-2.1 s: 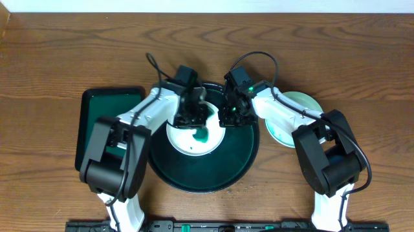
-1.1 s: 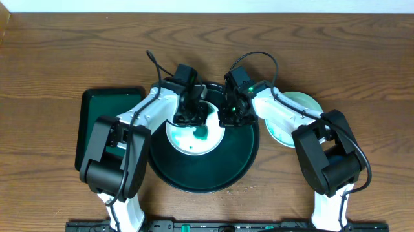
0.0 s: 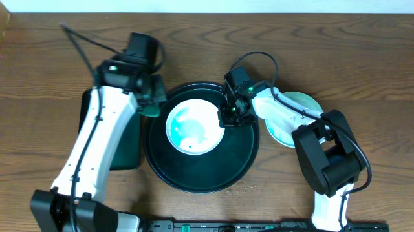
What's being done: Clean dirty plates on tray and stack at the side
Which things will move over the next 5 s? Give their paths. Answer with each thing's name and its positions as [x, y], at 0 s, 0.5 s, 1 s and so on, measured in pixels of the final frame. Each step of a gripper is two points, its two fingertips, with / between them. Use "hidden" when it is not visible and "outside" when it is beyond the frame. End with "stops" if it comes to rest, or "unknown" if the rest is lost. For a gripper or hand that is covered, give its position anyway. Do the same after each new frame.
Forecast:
white plate: [195, 127] [196, 127] [196, 127] [195, 127] [194, 126] [198, 115] [208, 104] [215, 98] [208, 113] [197, 129] [197, 131]
green sponge: [151, 106] [133, 108] [117, 110] stops
robot's left gripper: [145, 95]/[148, 94] [113, 101]/[115, 100] stops
robot's right gripper: [223, 125]/[223, 125] [230, 107]/[230, 107] [229, 108]/[239, 107] [218, 123]/[225, 123] [220, 124]/[220, 124] [227, 105]/[227, 105] [231, 100]/[231, 100] [233, 98]/[233, 98] [235, 103]/[235, 103] [215, 123]/[225, 121] [212, 111]/[226, 104]

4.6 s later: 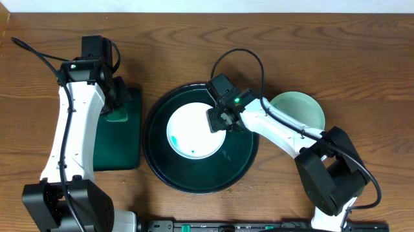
white plate: [196, 131] [197, 131] [193, 130] [193, 127] [197, 121] [200, 116] stops
green sponge: [117, 111] [117, 110] [117, 109] [128, 110] [145, 111] [163, 114] [179, 124] [182, 123] [183, 120] [173, 115] [164, 111]
robot's left gripper: [111, 103]/[114, 102] [111, 101]/[113, 100] [111, 100]/[113, 100] [111, 101]/[114, 100] [117, 103]/[119, 102] [168, 107]/[170, 107] [180, 117]/[182, 117] [186, 117]/[188, 117] [182, 112]/[184, 112] [198, 117]/[200, 117] [183, 112]/[185, 112]
robot's right gripper: [211, 124]/[227, 120] [212, 111]/[224, 105] [216, 113]/[216, 113] [218, 114]/[218, 114] [228, 114]/[228, 114] stops

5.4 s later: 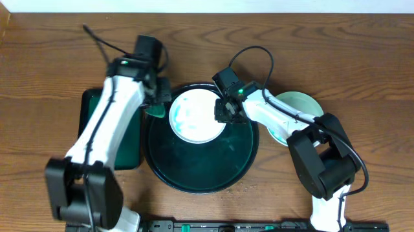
white plate: [198, 116] [197, 117] [205, 107] [214, 102] [212, 106] [231, 111] [266, 115] [294, 117] stops
green sponge: [156, 107] [138, 110] [134, 111] [134, 111] [134, 111] [134, 111] [133, 112] [132, 114] [125, 121] [119, 128] [115, 131]
robot's left gripper: [156, 97]/[158, 97] [131, 102]/[134, 102] [131, 103]/[134, 102] [131, 103]/[134, 102] [131, 103]/[134, 102] [131, 103]/[134, 102] [131, 102]/[134, 102] [127, 105]/[129, 105] [104, 108]/[106, 107] [107, 125]/[121, 123] [89, 107]/[115, 102]
robot's right gripper: [222, 116]/[229, 117] [224, 115]/[224, 115] [230, 101]/[230, 101] [229, 101]/[229, 101] [233, 99]/[233, 99] [278, 99]/[278, 99] [323, 124]/[323, 124] [311, 126]/[320, 131] [297, 101]/[323, 109] [292, 101]/[321, 109] [297, 104]/[328, 111]

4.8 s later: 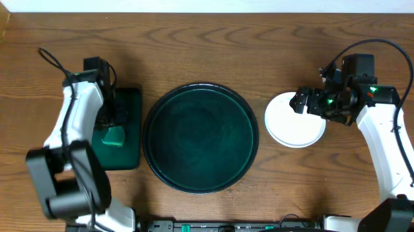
robot's left gripper: [102, 125]/[119, 122] [79, 103]/[108, 96] [80, 103]/[108, 96] [80, 103]/[109, 96] [80, 103]/[109, 96] [80, 103]/[109, 96] [80, 103]/[109, 96] [81, 104]/[109, 98] [78, 103]/[108, 97] [100, 129]/[129, 126] [105, 133]/[133, 132]
robot's right gripper: [292, 104]/[321, 111] [313, 106]/[351, 109] [323, 117]/[365, 118] [328, 89]/[372, 87] [305, 126]/[341, 124] [301, 133]/[336, 130] stops

